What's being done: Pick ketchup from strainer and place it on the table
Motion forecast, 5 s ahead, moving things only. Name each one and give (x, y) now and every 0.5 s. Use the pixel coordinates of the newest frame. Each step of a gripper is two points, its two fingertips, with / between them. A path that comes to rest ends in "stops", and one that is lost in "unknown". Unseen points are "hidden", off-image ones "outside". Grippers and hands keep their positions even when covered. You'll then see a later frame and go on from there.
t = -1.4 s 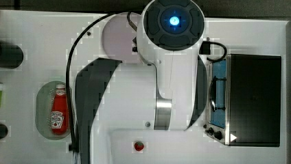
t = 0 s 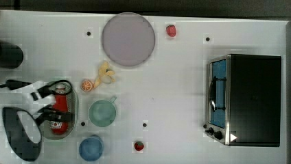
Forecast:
red ketchup bottle: (60, 111) (60, 111) (60, 111) (60, 111) (60, 110) (60, 108) (60, 98) (77, 82) hidden hidden hidden
gripper: (70, 115)/(44, 110) (48, 112)/(23, 110) (62, 111)/(41, 109) (68, 118)/(48, 116) (65, 116)/(51, 114) (65, 119)/(50, 116) (57, 110)/(39, 106) (103, 88)/(86, 83) (172, 93)/(158, 85) (176, 101)/(163, 93) (161, 102)/(148, 96)

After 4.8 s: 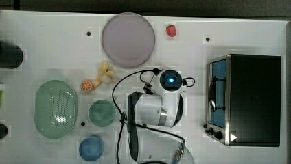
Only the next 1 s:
gripper: (164, 100)/(151, 94) (163, 103)/(146, 95) (167, 95)/(146, 84)

